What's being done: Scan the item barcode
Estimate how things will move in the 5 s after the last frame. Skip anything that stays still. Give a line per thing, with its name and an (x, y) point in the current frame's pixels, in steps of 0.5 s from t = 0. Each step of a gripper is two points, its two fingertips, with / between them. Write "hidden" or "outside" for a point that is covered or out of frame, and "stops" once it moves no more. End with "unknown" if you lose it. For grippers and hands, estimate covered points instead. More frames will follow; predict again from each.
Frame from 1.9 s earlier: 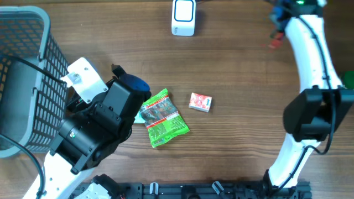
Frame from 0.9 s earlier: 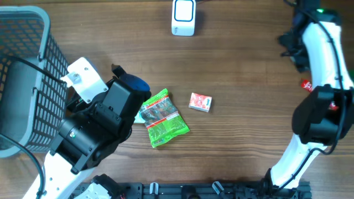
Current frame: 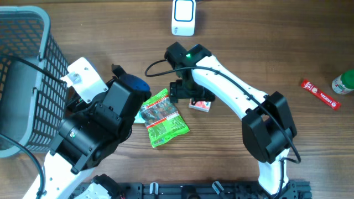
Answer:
small pink tissue pack: (200, 102) (200, 102) (200, 102) (202, 104) (194, 100) (172, 84) (163, 80) (159, 84) (162, 73) (169, 64) (169, 64)
robot's left gripper: (80, 90)/(112, 68) (80, 90)/(112, 68) (80, 90)/(112, 68) (84, 95)/(116, 75) (51, 121)/(84, 100) (41, 129)/(75, 108) (30, 127)/(64, 102) (26, 128)/(61, 102) (30, 127)/(64, 102) (46, 127)/(79, 106) (47, 127)/(81, 106)
robot's right gripper: (178, 100)/(204, 100) (180, 103)/(204, 102) (186, 100)/(205, 101) (193, 102)/(199, 102) (183, 105)/(184, 105) (169, 78)/(169, 78) (174, 92)/(174, 92) (174, 96)/(173, 96) (160, 40)/(160, 40) outside (161, 38)/(177, 52)

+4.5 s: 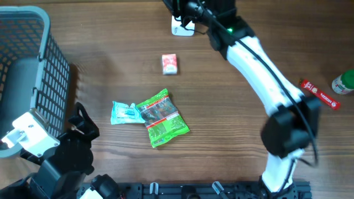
small pink tissue pack: (169, 64) (169, 64) hidden (169, 64) (169, 64) (180, 61) (191, 56) (176, 38) (165, 23) (163, 18) hidden
robot's right gripper: outside (161, 38)/(177, 52) (159, 60)/(179, 56) (159, 68)/(178, 60) (157, 75)/(173, 67) (170, 69)/(171, 68) (190, 60)/(191, 59) (184, 50)/(185, 49) (158, 28)/(160, 27) (168, 12)/(170, 12) (172, 4)/(173, 4)

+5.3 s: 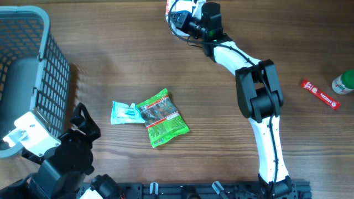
small pink tissue pack: (173, 8) (189, 8) hidden hidden hidden hidden (310, 76) stops
green snack bag: (163, 118) (163, 118) (163, 118) (163, 118) (163, 118) (163, 118) (163, 118) (157, 123) (155, 128) (167, 128) (166, 137)
light teal wipes packet: (127, 113) (127, 113) (127, 113) (127, 113) (127, 113) (127, 113) (127, 113) (122, 115) (114, 118) stops
robot's right gripper: (170, 15)/(171, 15) (185, 16)/(186, 17) (225, 17)/(227, 17) (292, 52)/(294, 54) (306, 70)/(308, 86) (251, 31)/(272, 48) (181, 93)/(198, 91) (147, 123)/(165, 117) (161, 130)/(161, 130) (164, 115)/(186, 110) (169, 108)/(189, 102)

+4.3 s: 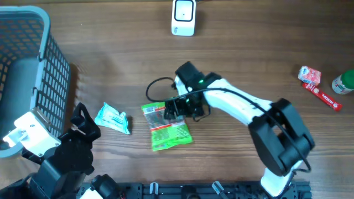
green snack bag: (167, 125) (166, 133) (165, 142) (164, 150) (173, 118) (179, 103) (180, 104) (182, 110) (187, 104) (193, 91) (194, 93)
robot's right gripper: (165, 118)/(185, 116) (168, 108)/(189, 103) (158, 117)/(173, 113) (171, 133)/(171, 133) (178, 94)/(178, 94) (186, 83)/(201, 92) (182, 92)/(202, 98) (174, 115)/(174, 116) (192, 97)/(192, 97) (197, 90)/(197, 90) (196, 90)/(196, 89)

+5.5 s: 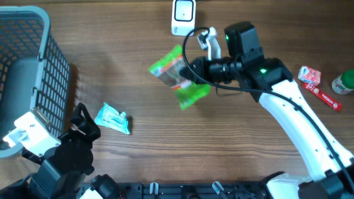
green snack bag: (180, 77) (178, 70) (180, 86) (181, 96) (182, 101) (184, 99) (177, 65) (193, 25) (211, 11) (209, 15) (202, 18)
robot's right gripper: (178, 71)/(179, 71) (177, 65)/(177, 65) (180, 83)/(189, 82) (181, 96)/(201, 91) (185, 106)/(186, 106) (187, 98)/(187, 98) (178, 71)/(178, 71) (198, 29)/(198, 28) (216, 16)/(217, 16) (204, 13)/(204, 12) (201, 23)/(202, 23)

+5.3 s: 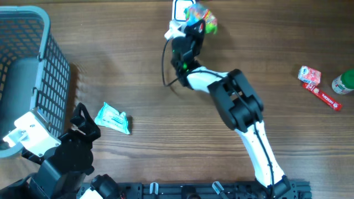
small pink tissue pack: (310, 76) (310, 76) (319, 84) (325, 88) stops
green snack bag: (201, 18) (278, 14) (327, 49) (345, 58) stops
robot's right gripper: (205, 19)/(205, 19) (282, 19)/(283, 18) (324, 53)/(333, 49) (256, 19)/(271, 14) (206, 8)/(223, 5) outside (168, 48)/(195, 29) (139, 95)/(154, 90) (120, 118)/(137, 108) (116, 122)/(132, 113) (124, 124)/(124, 124)

